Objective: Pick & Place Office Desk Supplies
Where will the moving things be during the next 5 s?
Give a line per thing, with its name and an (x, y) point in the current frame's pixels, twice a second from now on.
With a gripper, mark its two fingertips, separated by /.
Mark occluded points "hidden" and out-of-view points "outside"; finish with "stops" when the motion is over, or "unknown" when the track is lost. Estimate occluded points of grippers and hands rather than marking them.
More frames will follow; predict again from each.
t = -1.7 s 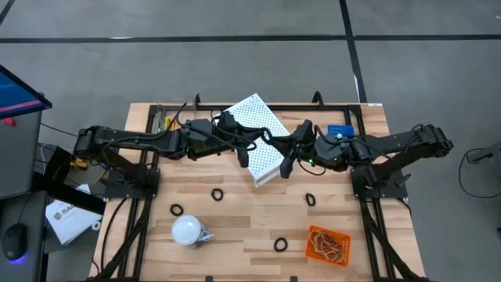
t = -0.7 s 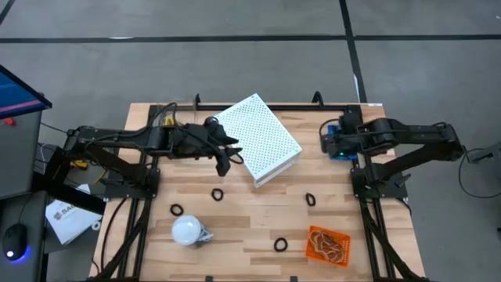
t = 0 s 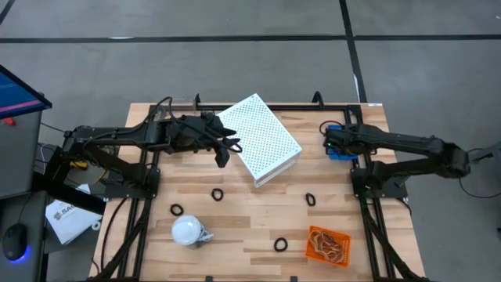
black hair tie: (218, 194) (218, 194) (218, 194) (218, 194) (218, 194) (218, 194) (218, 194) (218, 194) (224, 190) (233, 176) (257, 137)
robot's left gripper: (236, 133)/(240, 139) (236, 133)/(240, 139) (228, 148)/(231, 154) (226, 163)/(227, 170) (218, 177)/(220, 183) (216, 177)/(218, 183) (218, 185)/(219, 192) (216, 186)/(217, 192) (216, 188)/(216, 188) (229, 175)/(229, 176) (254, 131)/(254, 131)
robot's right gripper: (346, 148)/(347, 148) (343, 145)/(349, 145) (324, 143)/(331, 143) (300, 147)/(303, 145) (282, 160)/(283, 158) (274, 163)/(274, 161) (275, 161)/(275, 159) (277, 163)/(277, 161) (277, 163)/(277, 160) (278, 162)/(278, 159) (279, 154)/(280, 147)

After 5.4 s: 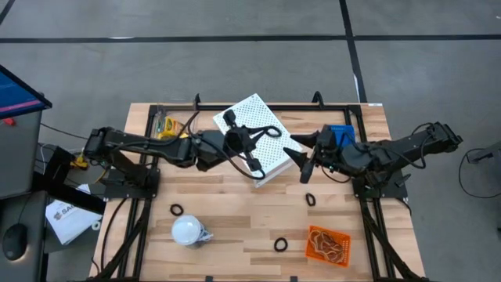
black hair tie: (273, 132) (274, 132) (274, 132) (273, 133) (295, 122) hidden hidden hidden hidden hidden hidden
robot's left gripper: (267, 128)/(268, 128) (268, 128)/(268, 128) (268, 128)/(268, 128) (268, 129)/(269, 129) (264, 131)/(266, 134) (253, 126)/(255, 129) (251, 125)/(252, 128) (250, 125)/(252, 128) (250, 126)/(252, 128) (221, 159)/(222, 161) (176, 179)/(178, 186)
robot's right gripper: (284, 148)/(290, 136) (281, 140)/(287, 130) (272, 140)/(276, 130) (272, 135)/(272, 134) (287, 124)/(287, 124) (335, 112)/(336, 112) (349, 133)/(350, 133) (351, 139)/(354, 139) (344, 137)/(352, 139) (318, 143)/(324, 143) (316, 144)/(321, 144)

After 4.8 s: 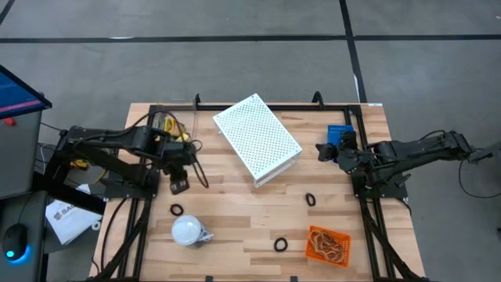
black hair tie: (177, 210) (177, 210) (177, 210) (177, 210) (182, 204) (207, 184) (252, 158) (277, 145) (283, 143) stops
robot's left gripper: (185, 174)/(186, 179) (172, 191)/(174, 197) (172, 201)/(173, 206) (172, 205)/(174, 209) (177, 203)/(177, 203) (198, 179)/(198, 179) (250, 150)/(250, 150) (278, 138)/(278, 138) (279, 138)/(280, 138) (279, 138)/(279, 138) (265, 128)/(267, 132)
robot's right gripper: (316, 145)/(321, 145) (315, 144)/(321, 144) (315, 143)/(321, 144) (316, 141)/(321, 142) (316, 141)/(321, 142) (313, 140)/(318, 141) (300, 141)/(303, 138) (294, 153)/(296, 146) (283, 152)/(285, 143) (278, 145)/(279, 143) (285, 139)/(285, 139)

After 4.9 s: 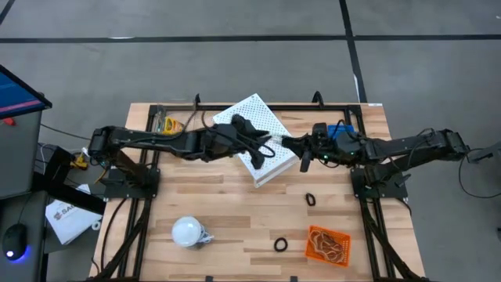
black hair tie: (286, 141) hidden hidden hidden hidden (333, 139) stops
robot's left gripper: (270, 132)/(272, 135) (242, 114)/(246, 121) (233, 130)/(236, 136) (237, 137)/(240, 143) (237, 137)/(240, 143) (237, 155)/(238, 161) (247, 183)/(247, 190) (257, 204)/(255, 213) (272, 226)/(269, 234) (278, 239)/(275, 246) (281, 239)/(279, 245)
robot's right gripper: (282, 141)/(282, 141) (310, 119)/(311, 119) (334, 124)/(334, 124) (340, 138)/(342, 138) (336, 138)/(341, 141) (317, 144)/(322, 145) (309, 167)/(310, 164) (310, 191)/(310, 186) (314, 199)/(313, 194) stops

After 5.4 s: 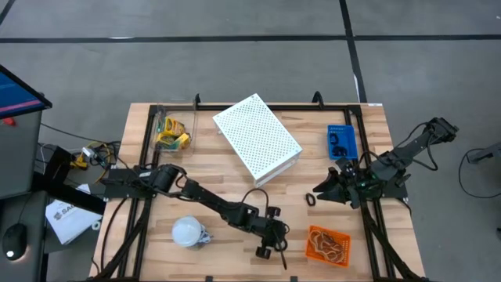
black hair tie: (280, 244) (279, 245) (275, 223) (274, 184) (276, 162) (276, 168) (276, 168) (276, 163) (276, 160) hidden hidden
robot's left gripper: (282, 236)/(281, 243) (278, 238)/(278, 240) (274, 231)/(274, 232) (270, 177)/(270, 177) (276, 156)/(276, 156) (276, 165)/(276, 166) (276, 164)/(276, 164) (270, 162)/(270, 163) (247, 132)/(249, 141) (237, 131)/(240, 139) (244, 145)/(247, 152)
robot's right gripper: (317, 197)/(313, 191) (317, 197)/(313, 191) (314, 193)/(310, 185) (307, 183)/(303, 173) (285, 167)/(285, 155) (276, 166)/(278, 155) (276, 171)/(277, 163) (277, 167)/(277, 166) (278, 150)/(279, 150) (331, 131)/(331, 131) (348, 138)/(349, 138)

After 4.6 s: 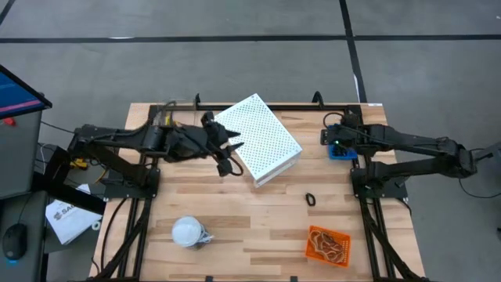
robot's left gripper: (240, 134)/(243, 142) (244, 145)/(247, 152) (245, 143)/(248, 150) stops
robot's right gripper: (336, 131)/(336, 131) (350, 140)/(352, 140) (346, 135)/(351, 136) (320, 150)/(327, 150) (307, 188)/(313, 186) (307, 198)/(314, 196) (313, 200)/(320, 198) (316, 191)/(317, 190) (331, 148)/(331, 148) (349, 140)/(349, 140) (346, 133)/(346, 133)

